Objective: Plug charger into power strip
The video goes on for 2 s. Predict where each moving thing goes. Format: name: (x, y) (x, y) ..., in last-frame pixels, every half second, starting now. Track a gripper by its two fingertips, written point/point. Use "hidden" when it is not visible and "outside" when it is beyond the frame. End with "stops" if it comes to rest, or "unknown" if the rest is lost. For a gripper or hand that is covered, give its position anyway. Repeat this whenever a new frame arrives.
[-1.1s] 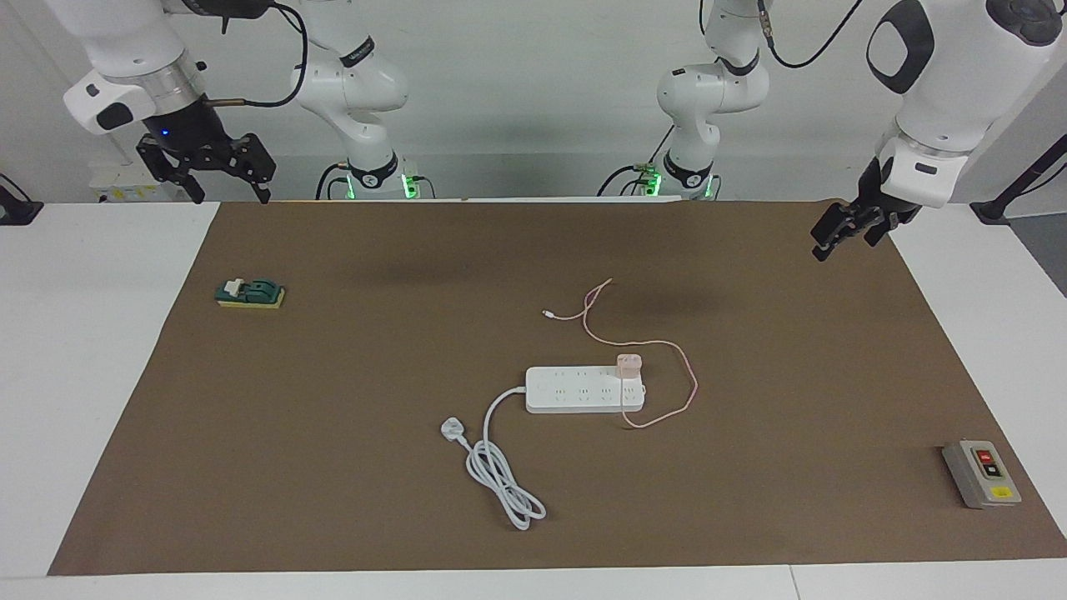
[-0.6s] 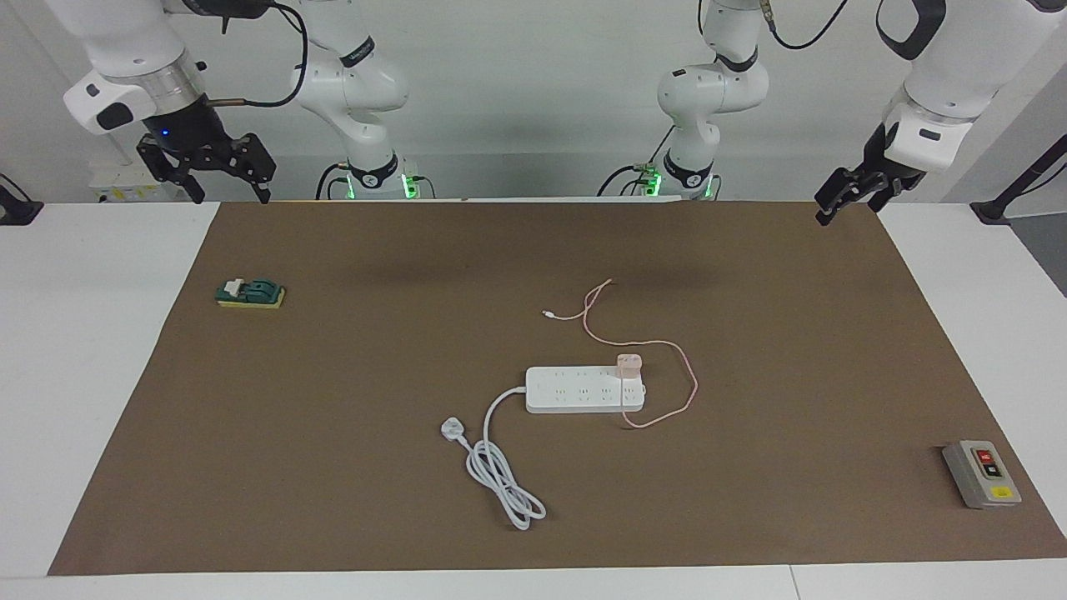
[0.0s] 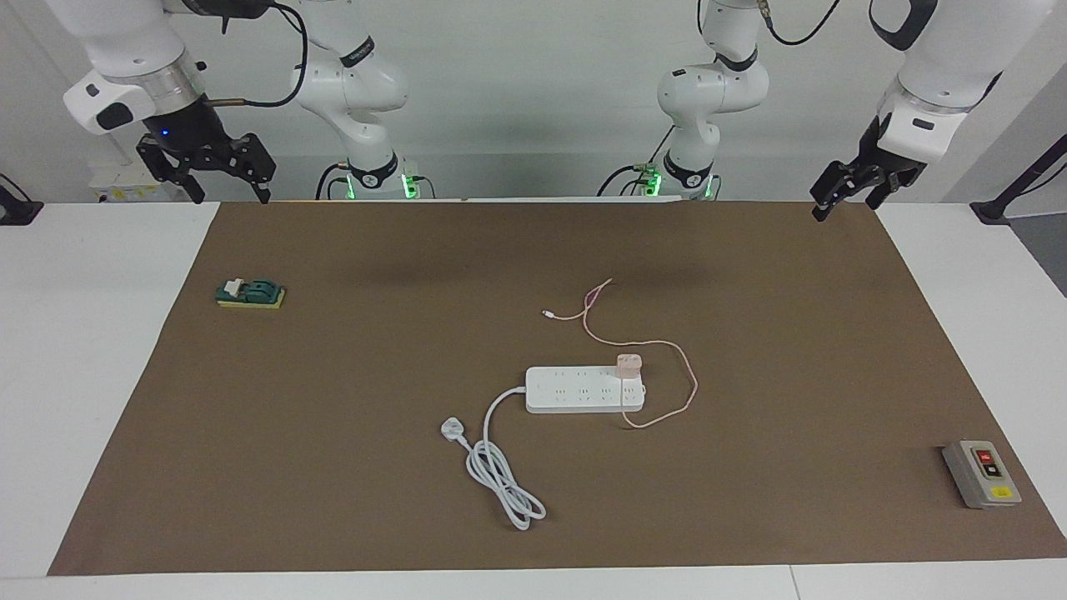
robot's left gripper: (822, 215)/(871, 203) (809, 214)/(862, 206) stops

